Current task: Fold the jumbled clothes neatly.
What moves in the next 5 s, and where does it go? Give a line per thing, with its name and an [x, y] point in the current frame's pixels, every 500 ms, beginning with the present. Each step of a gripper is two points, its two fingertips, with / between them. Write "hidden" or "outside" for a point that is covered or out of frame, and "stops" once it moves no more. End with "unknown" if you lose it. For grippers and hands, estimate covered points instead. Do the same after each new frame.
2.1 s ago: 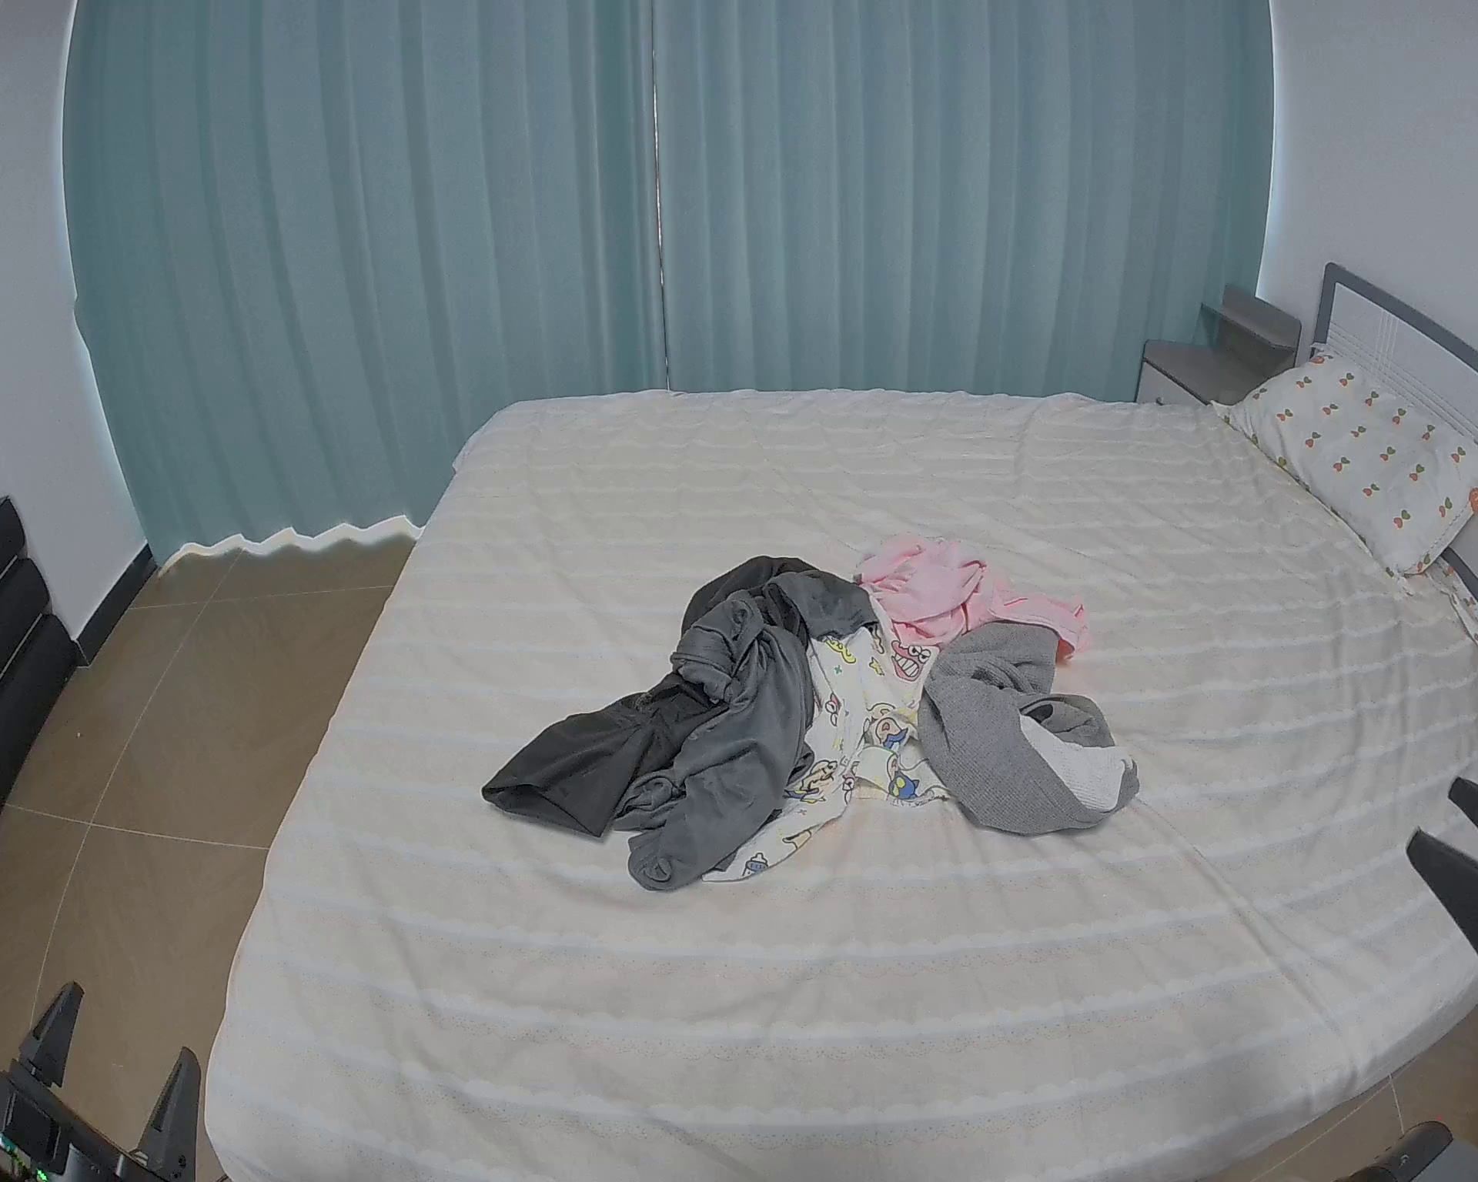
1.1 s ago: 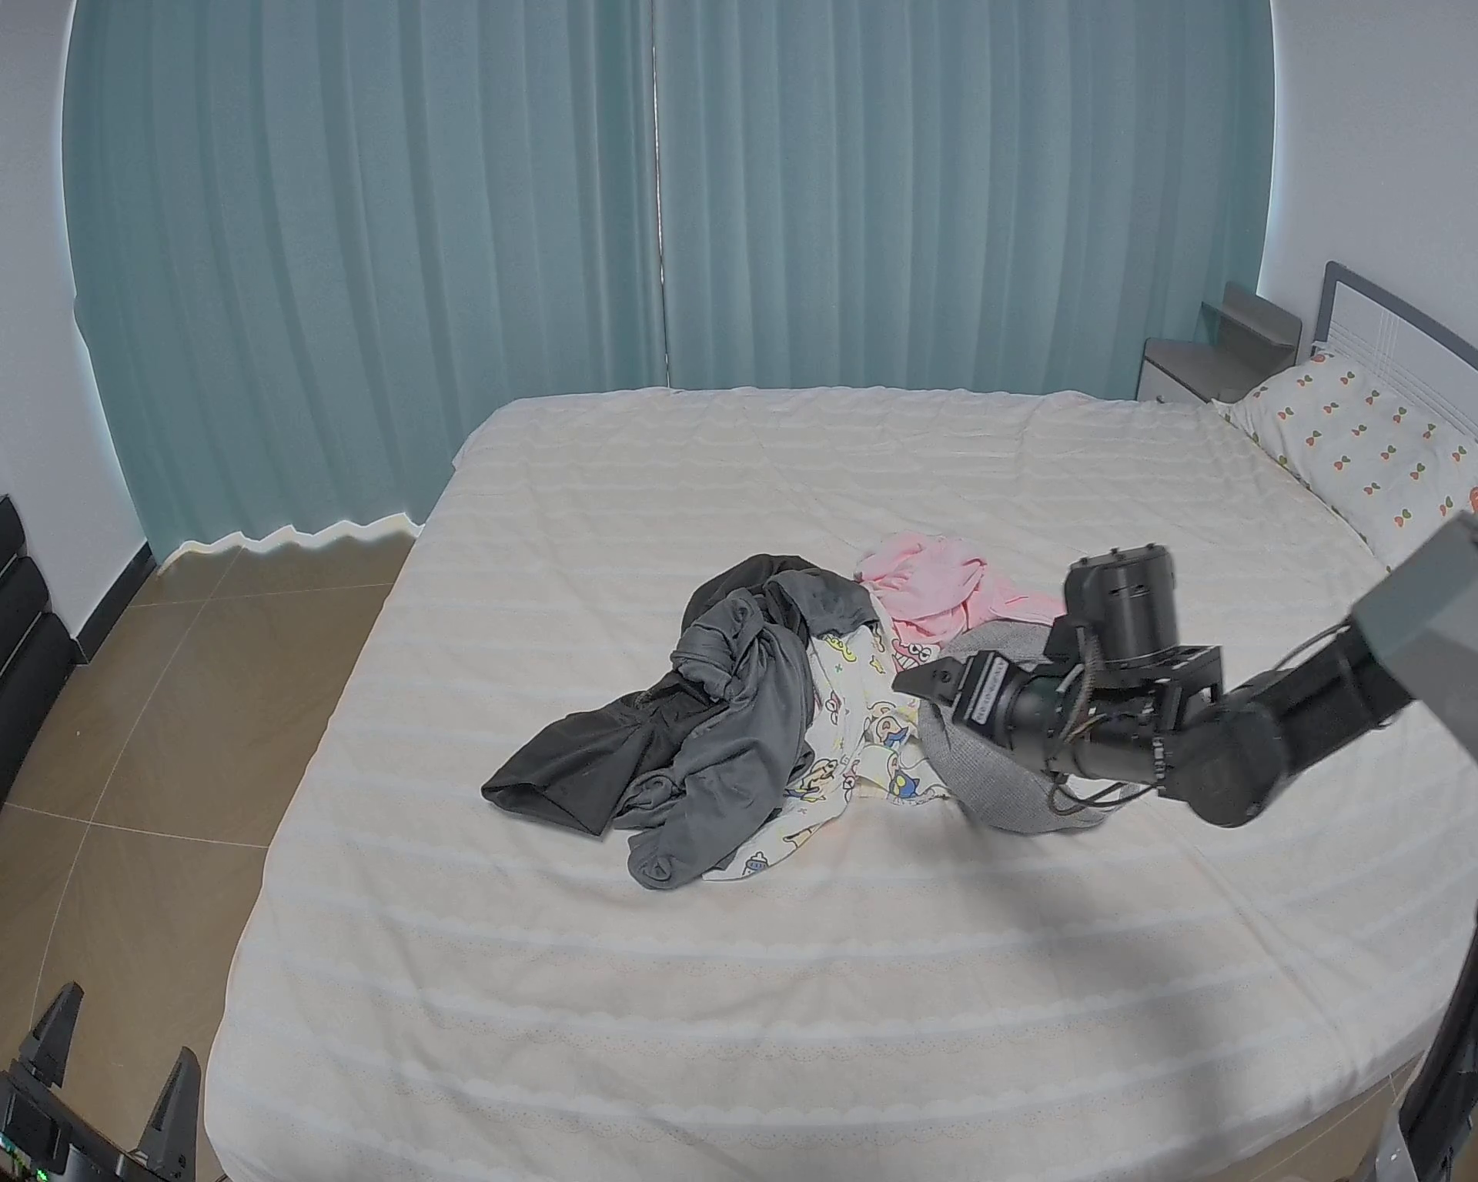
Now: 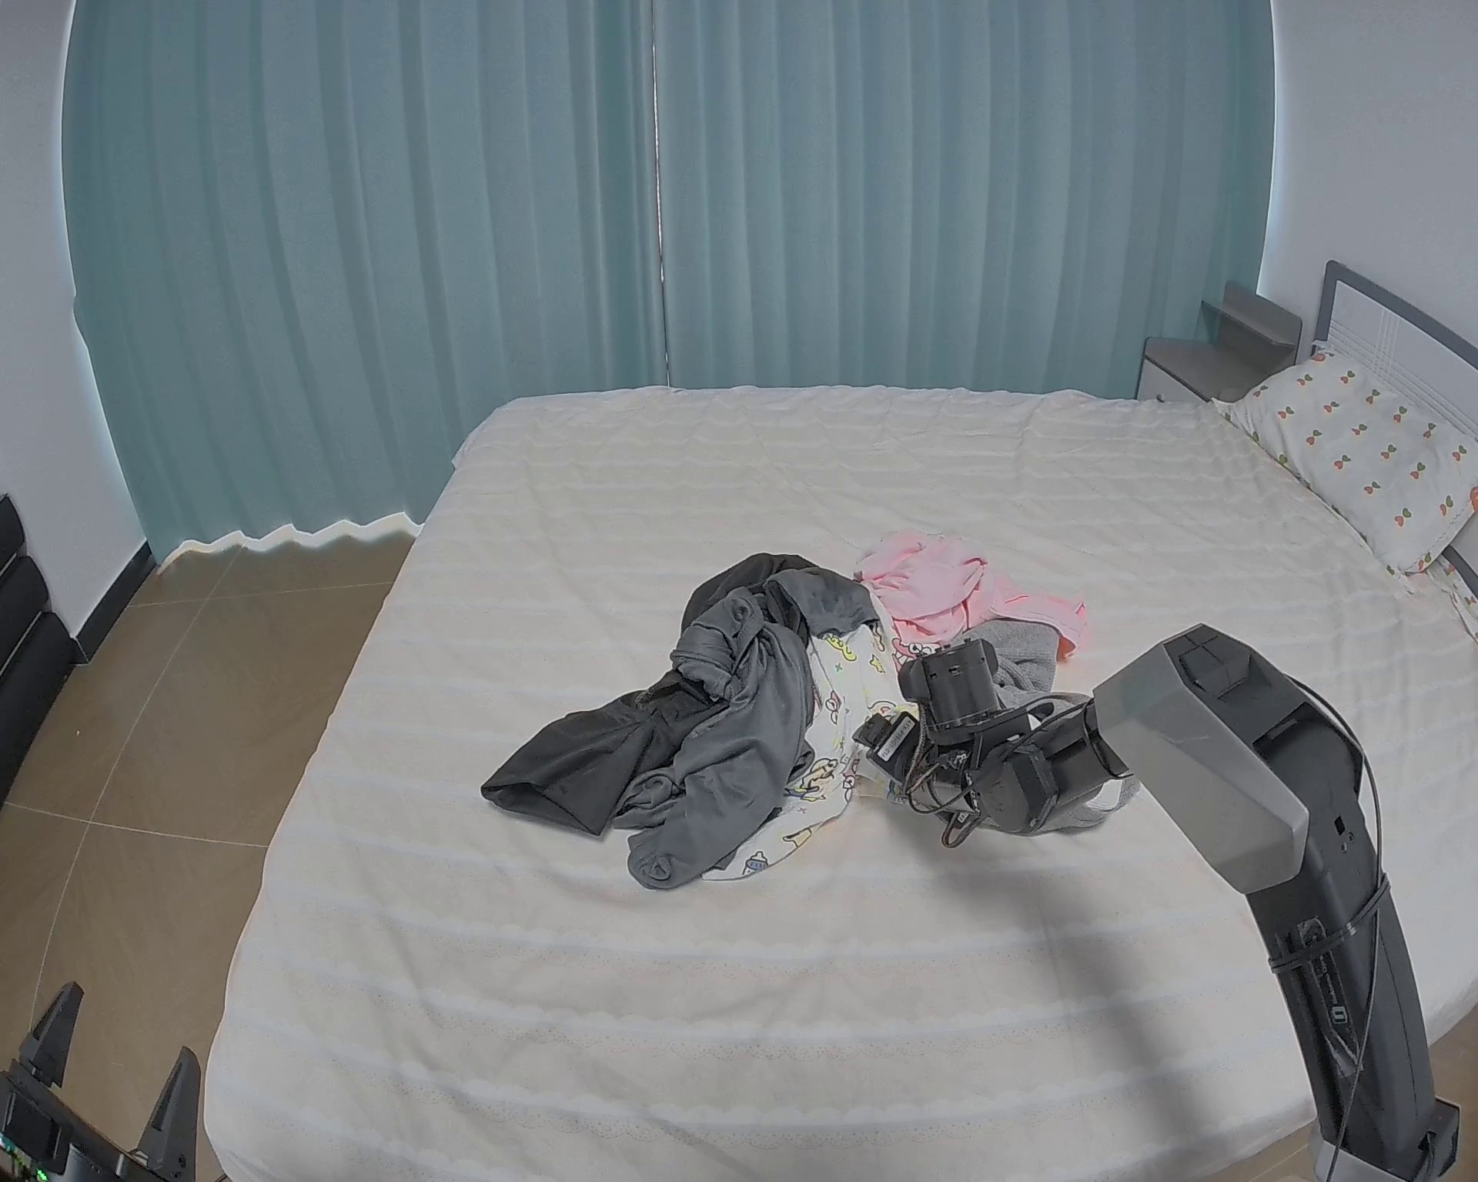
white cartoon-print pajama shirt: [850, 739] [850, 739] [858, 747] [867, 756] [902, 766] [943, 776] [1076, 826] [1078, 776] [1102, 730] [1086, 737] [1070, 744]
robot's left gripper: [80, 987]/[187, 1050] [80, 987]/[187, 1051] [80, 987]/[187, 1050] [80, 988]/[187, 1051] [80, 988]/[187, 1051] [79, 987]/[187, 1051] [20, 921]/[108, 1006] [183, 882]/[227, 1047] [478, 945]/[543, 1066] [646, 933]/[720, 1042] [694, 865]/[735, 937]
robot's right gripper: [865, 736]/[935, 795] [901, 769]/[905, 772] [913, 791]/[917, 794] [958, 850]/[963, 853] [1043, 871]/[1048, 873] [1133, 721]/[1136, 724] [1214, 497]/[1215, 503] [1240, 377]/[1240, 384] [1248, 313]/[1248, 321] [1217, 282]/[1216, 291] [1191, 309]/[1191, 318]

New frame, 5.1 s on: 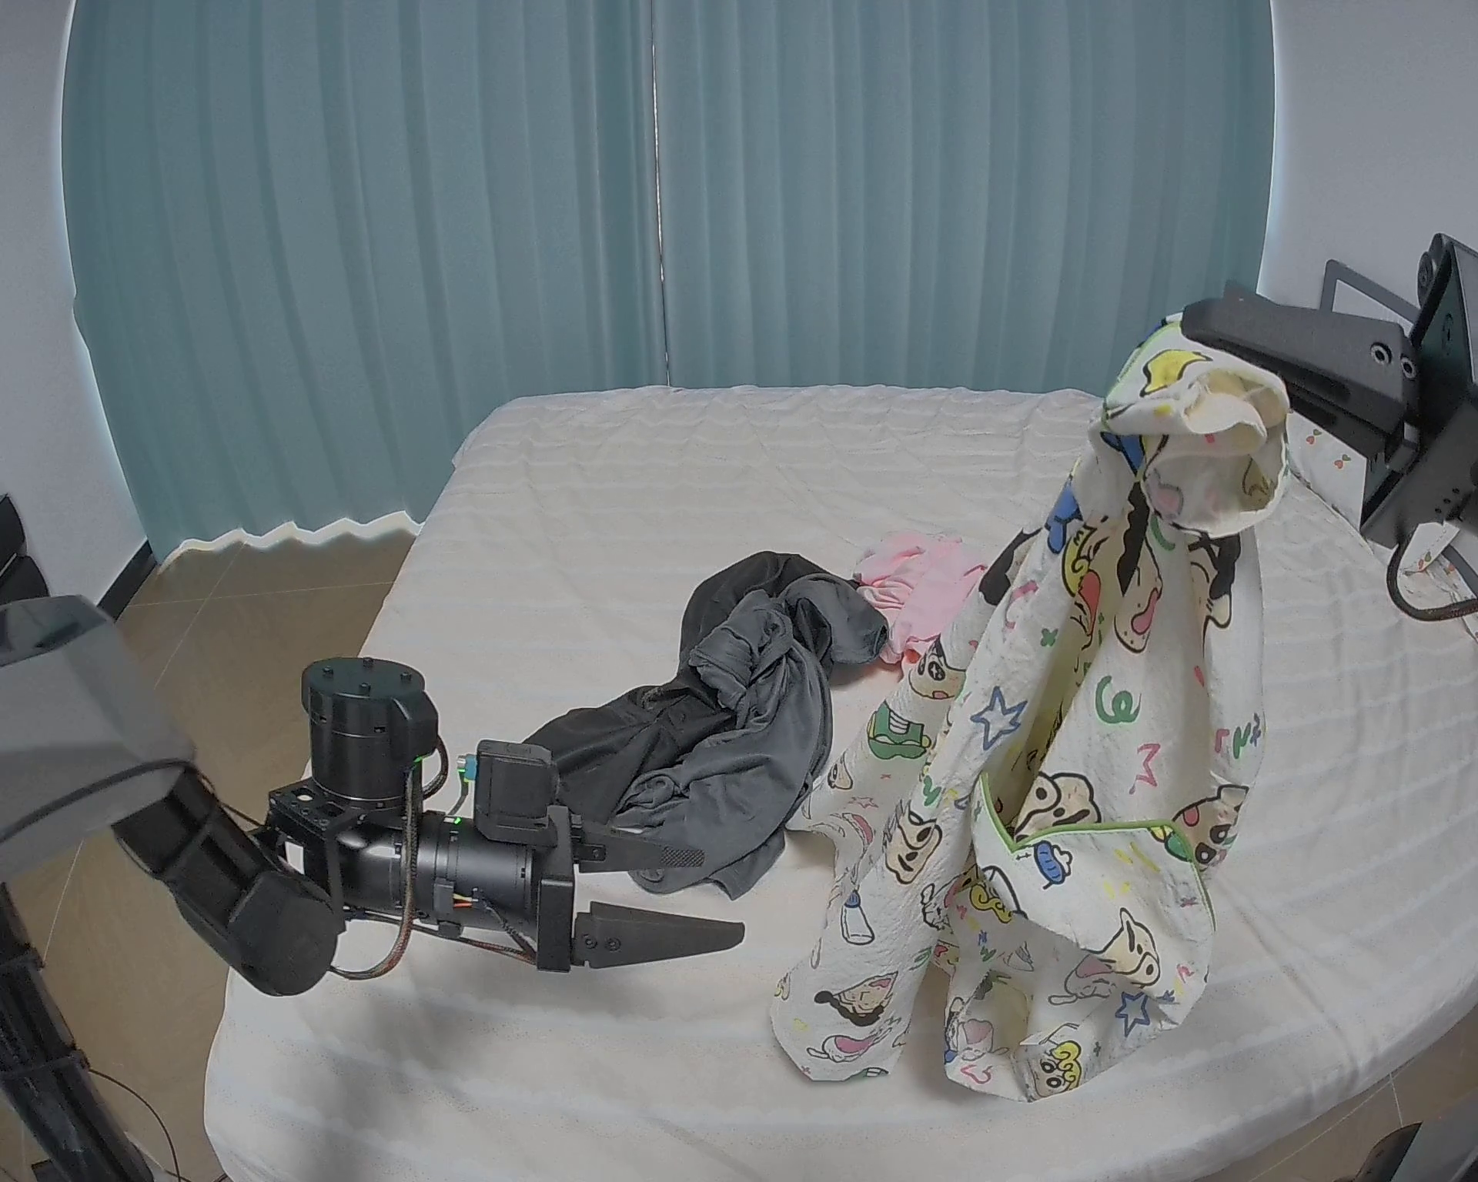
white cartoon-print pajama shirt: [1067, 746] [1033, 730] [1008, 728] [996, 713] [964, 709] [932, 706] [921, 705] [945, 707] [946, 685] [870, 596] [827, 644]
robot's left gripper: [702, 849]/[741, 921] [749, 879]/[784, 948] [775, 941]/[789, 1035] [765, 996]/[766, 1090] [773, 973]/[784, 1054] [768, 987]/[778, 1045] [730, 1007]/[730, 1010] [685, 891]/[687, 893] [564, 669]/[567, 666] [419, 315]/[424, 310] [470, 439]/[476, 435]
robot's right gripper: [1184, 312]/[1183, 321] [1156, 243]/[1154, 254] [1092, 213]/[1092, 225] [1100, 174]/[1100, 186] [964, 166]/[965, 179] [935, 187]/[937, 199] [1019, 197]/[1020, 209] [1165, 281]/[1165, 290] [1256, 307]/[1257, 315] [1269, 195]/[1270, 203] [1180, 378]/[1182, 384]

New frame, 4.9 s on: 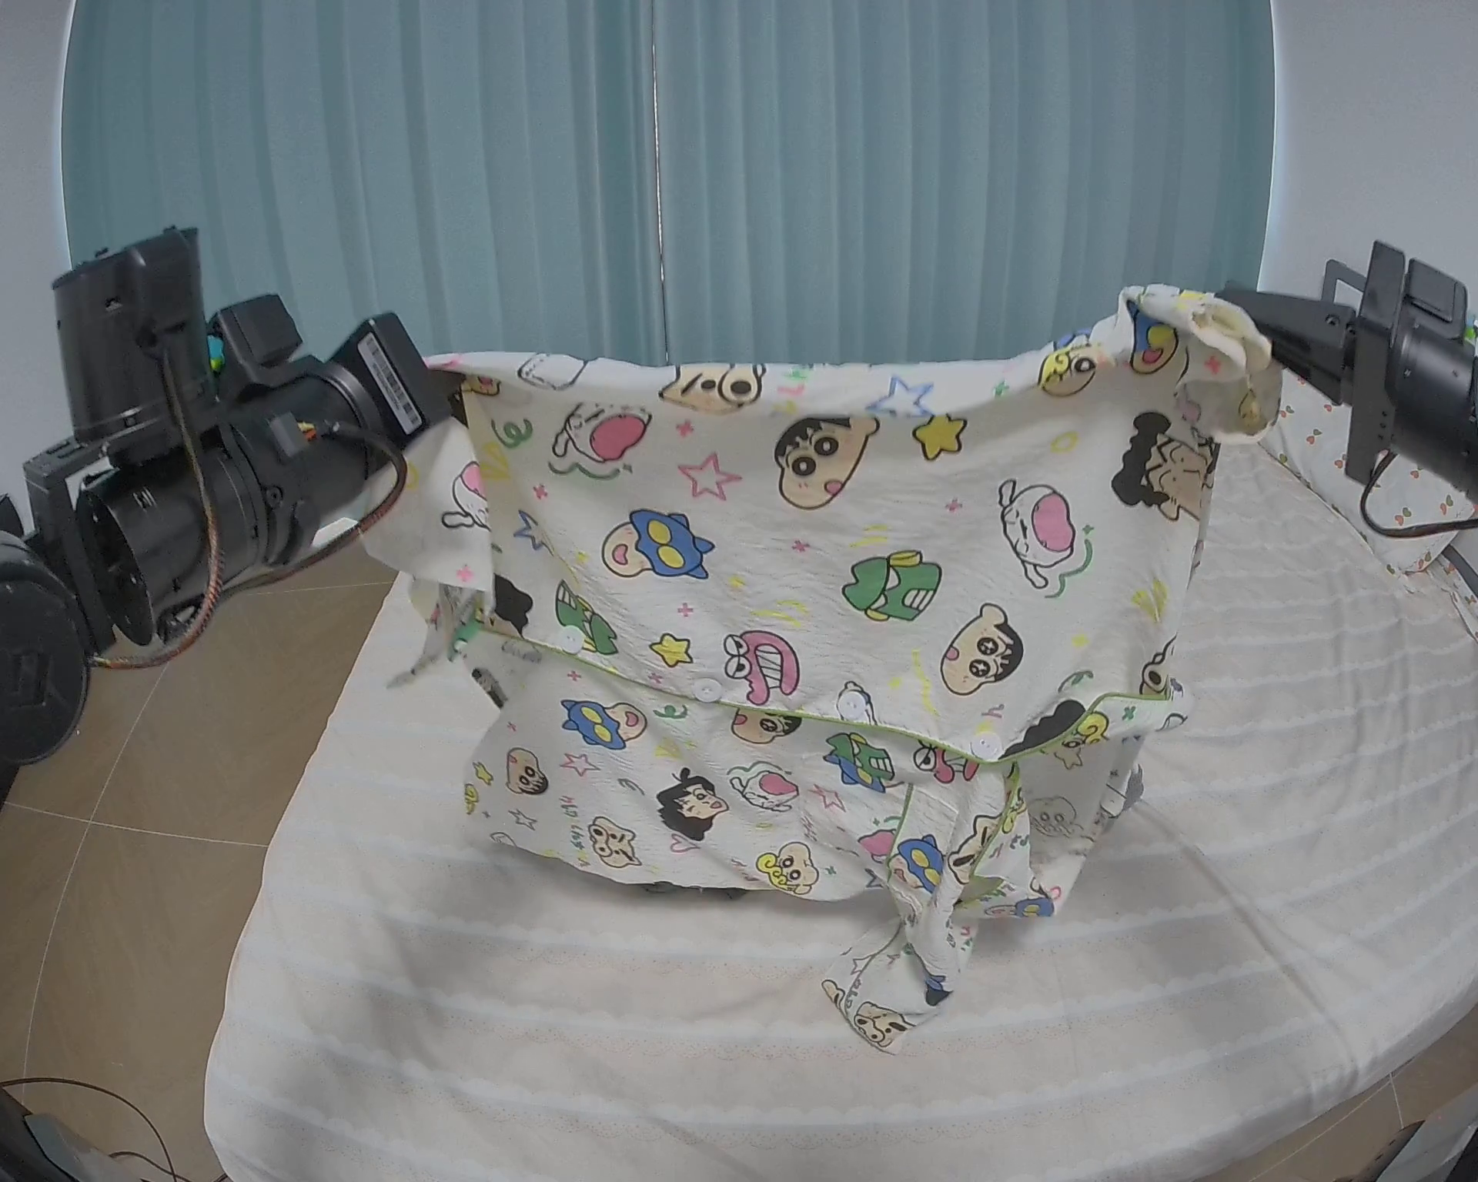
white cartoon-print pajama shirt: [829, 626] [821, 720] [831, 724] [844, 706] [857, 699] [870, 709] [892, 723] [912, 727] [927, 714] [940, 704] [940, 702]
robot's left gripper: [461, 410]/[466, 406] [491, 547]/[496, 543] [497, 583]/[502, 580] [498, 598]/[503, 594] [487, 600]/[492, 595] [487, 579]/[491, 573] [554, 588]/[559, 583] [633, 572]/[638, 566] [657, 555]/[662, 550] stops
robot's right gripper: [1200, 331]/[1202, 338] [1135, 482]/[1137, 487] [1141, 430]/[1143, 437] [1141, 454]/[1143, 461] [1199, 366]/[1199, 373] [1204, 376]/[1204, 383] [1204, 394]/[1204, 401] [1226, 350]/[1226, 356] [1242, 315]/[1242, 322] [1243, 309]/[1243, 316] [1240, 298]/[1240, 305]

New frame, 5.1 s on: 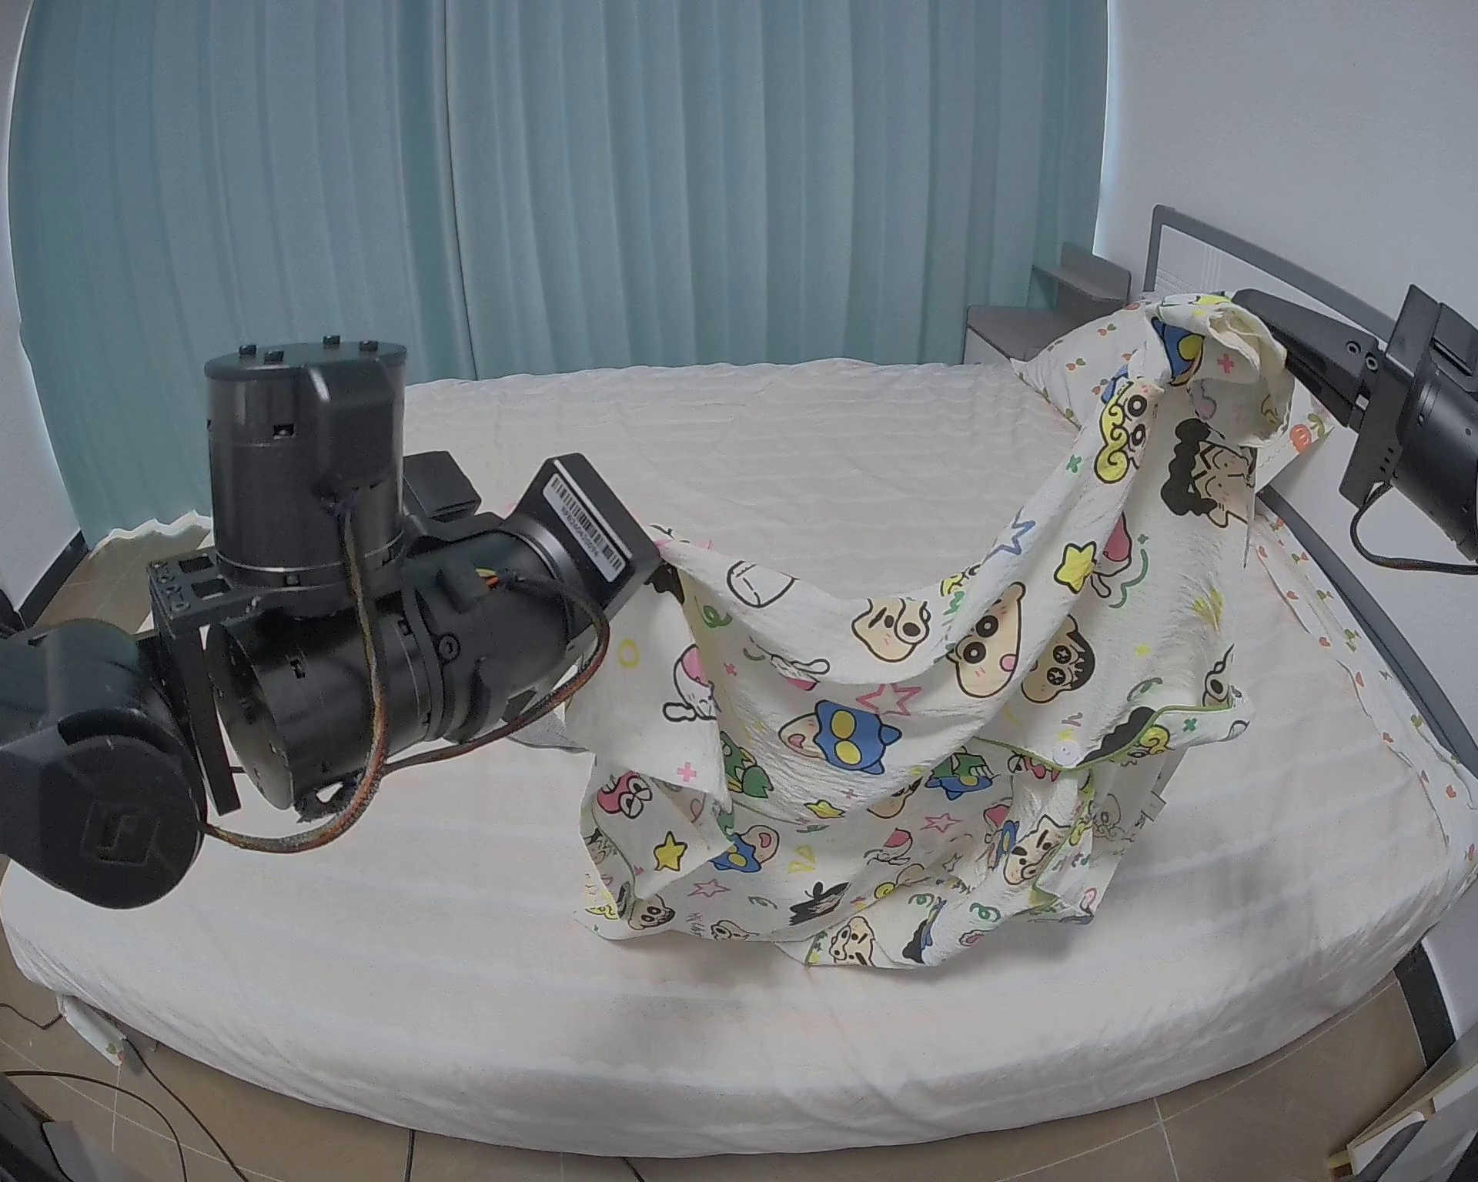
white cartoon-print pajama shirt: [940, 702] [928, 711] [929, 719] [968, 805] [963, 829] [946, 831] [929, 840] [910, 872] [891, 905] [874, 942] [869, 961]
robot's left gripper: [658, 551]/[663, 545] [648, 564]/[653, 558] [610, 596]/[615, 590] [557, 667]/[563, 661] [575, 738]/[581, 733] [664, 713]/[669, 708] [719, 665]/[724, 660] [733, 657]/[737, 653] [716, 666]/[720, 663] [655, 853]/[661, 851] [594, 910]/[663, 868]
robot's right gripper: [1238, 302]/[1238, 309] [1235, 335]/[1235, 341] [1279, 364]/[1278, 370] [1410, 383]/[1404, 389] [1349, 456]/[1345, 462] [1256, 497]/[1254, 502] [1185, 502]/[1185, 507] [1125, 527]/[1126, 532] [1057, 576]/[1059, 579] [1020, 566]/[1027, 576] [1018, 561]/[1062, 623]

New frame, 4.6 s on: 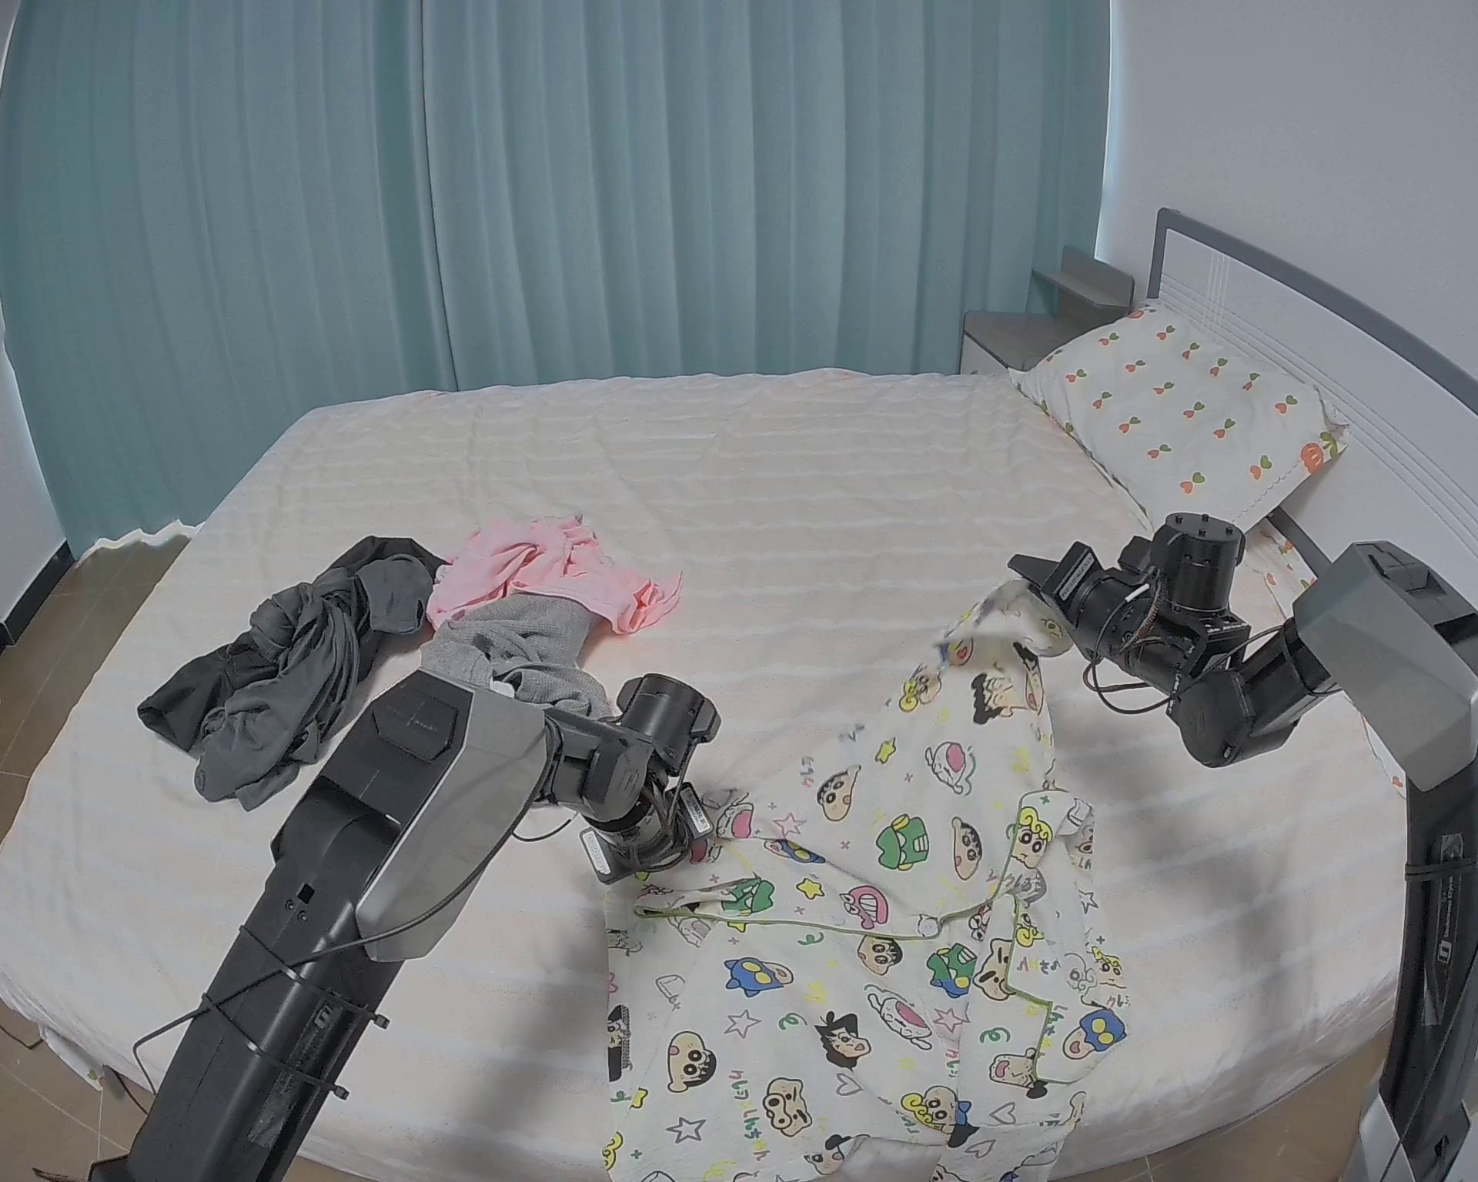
robot's left gripper: [640, 879]/[660, 870] [600, 915]/[668, 872] [568, 977]/[646, 934] [592, 830]/[675, 758] [558, 869]/[669, 781] [438, 931]/[595, 818] [278, 865]/[432, 688] [86, 672]/[89, 446] [242, 753]/[289, 629] [338, 907]/[379, 824] [341, 940]/[383, 863]
robot's right gripper: [1011, 557]/[1032, 587] [1022, 565]/[1067, 627] [1036, 595]/[1085, 651] [1044, 617]/[1093, 672] [1053, 679]/[1104, 728] [1051, 795]/[1111, 824] [1041, 845]/[1102, 869] [1047, 846]/[1107, 869] [1050, 849]/[1110, 870] [1053, 876]/[1120, 883] [1042, 883]/[1086, 885]

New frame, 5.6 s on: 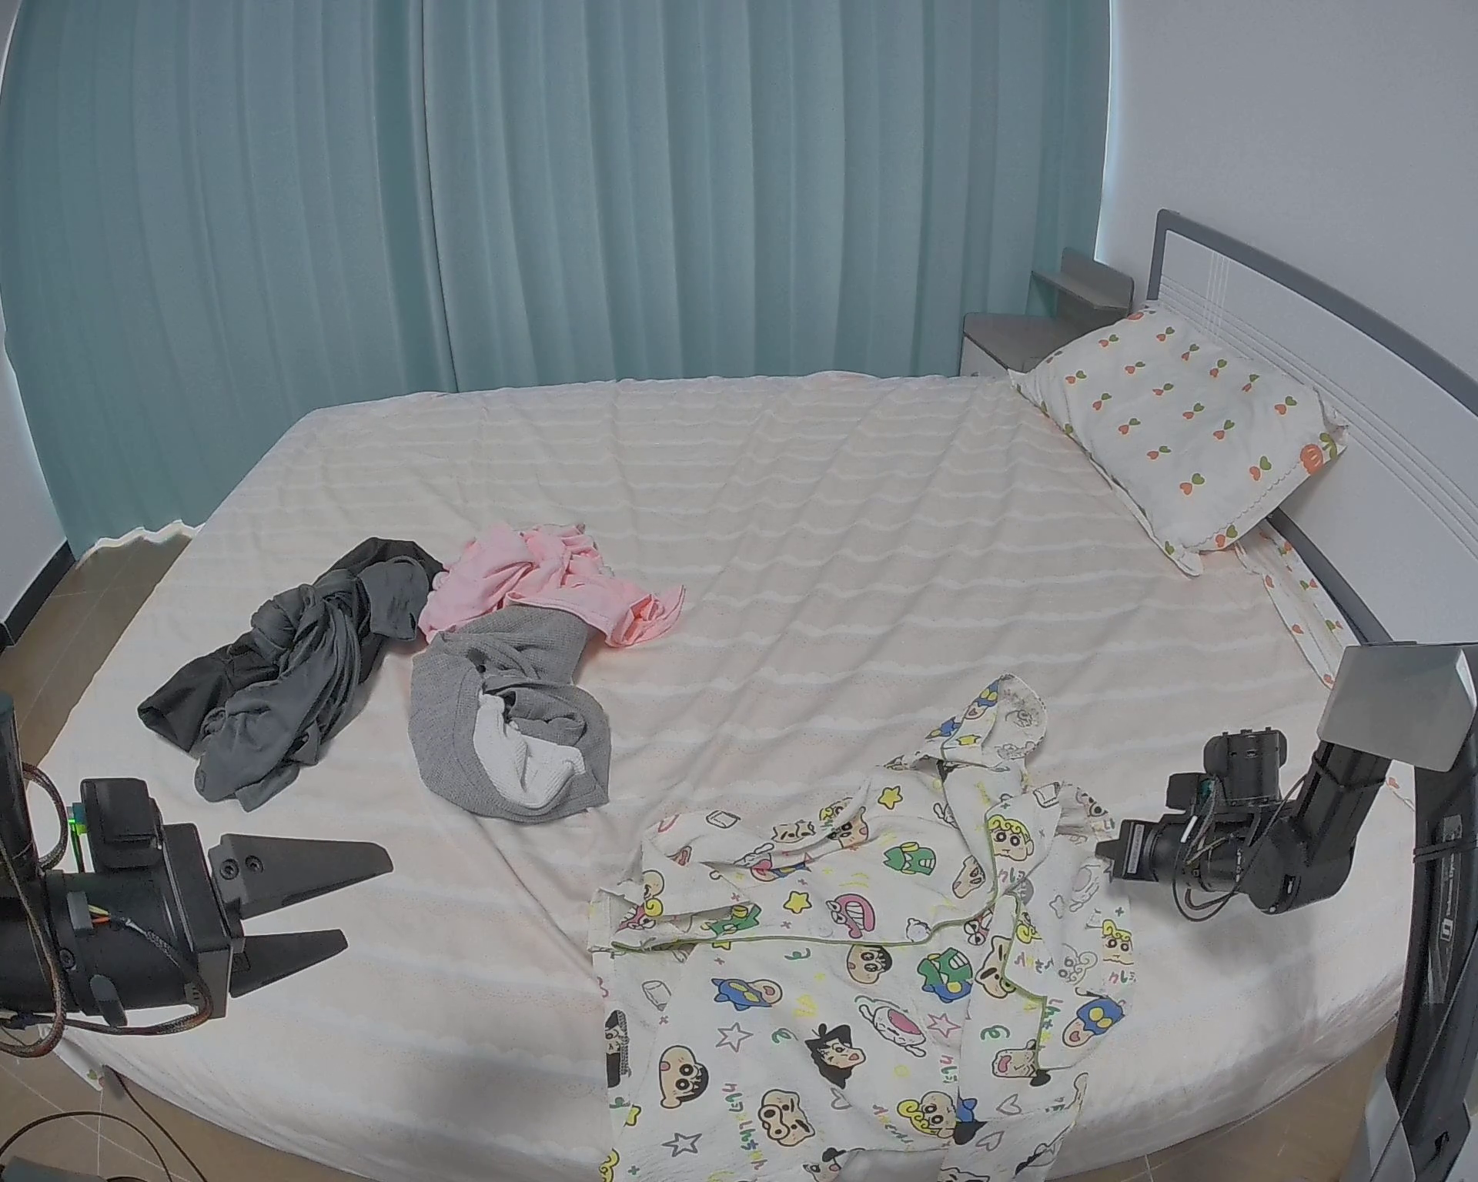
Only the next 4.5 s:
white cartoon-print pajama shirt: [866, 972] [896, 968] [916, 963] [919, 956] [912, 970] [912, 970] [873, 975] [838, 988] [820, 1003] [820, 1012]
robot's left gripper: [342, 943]/[384, 866] [346, 946]/[389, 870] [355, 936]/[400, 859] [471, 890]/[544, 794] [533, 931]/[621, 845] [552, 903]/[624, 791] [556, 921]/[627, 811] [564, 938]/[634, 827] [568, 961]/[643, 860] [614, 971]/[712, 905]
robot's right gripper: [1109, 841]/[1112, 842] [1203, 793]/[1206, 794] [1226, 769]/[1249, 779] [1194, 716]/[1246, 768] [1241, 749]/[1298, 795] [1151, 742]/[1202, 801] [1120, 739]/[1175, 798] [1109, 735]/[1165, 794] [1101, 745]/[1159, 802] [1096, 750]/[1154, 806]

